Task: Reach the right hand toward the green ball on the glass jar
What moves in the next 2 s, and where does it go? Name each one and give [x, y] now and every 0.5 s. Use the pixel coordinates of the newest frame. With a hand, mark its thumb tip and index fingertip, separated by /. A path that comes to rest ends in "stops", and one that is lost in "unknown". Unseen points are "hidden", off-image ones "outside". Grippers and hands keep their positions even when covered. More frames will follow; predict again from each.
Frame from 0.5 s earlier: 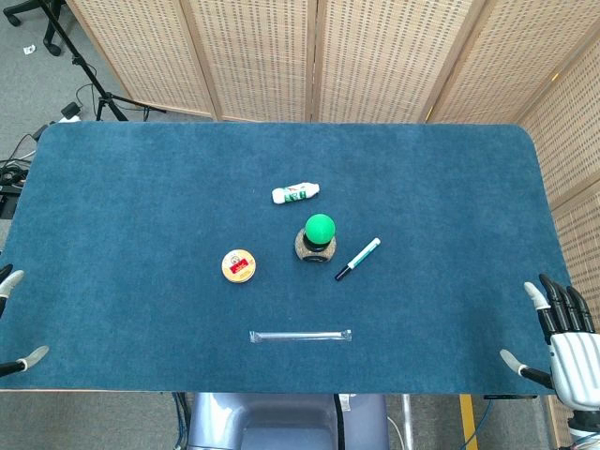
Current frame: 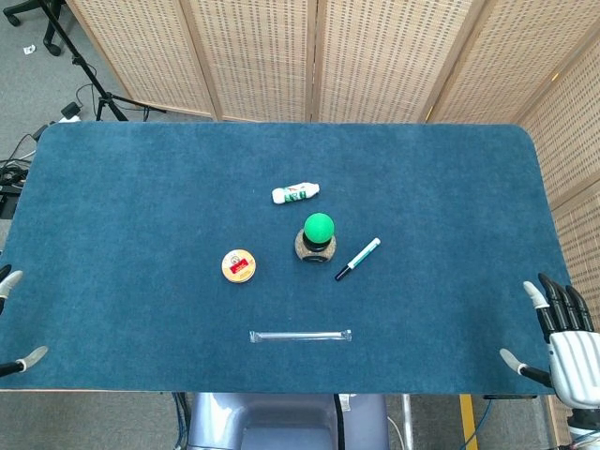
left robot hand: [47, 348]/[22, 272] [46, 343]/[21, 267] [55, 334]/[30, 258] [59, 332]/[36, 257] [61, 332]/[40, 257]
right robot hand: [501, 350]/[525, 282] [496, 322]/[504, 270] [445, 309]/[423, 266] [397, 294]/[367, 257] [373, 280]/[341, 242]

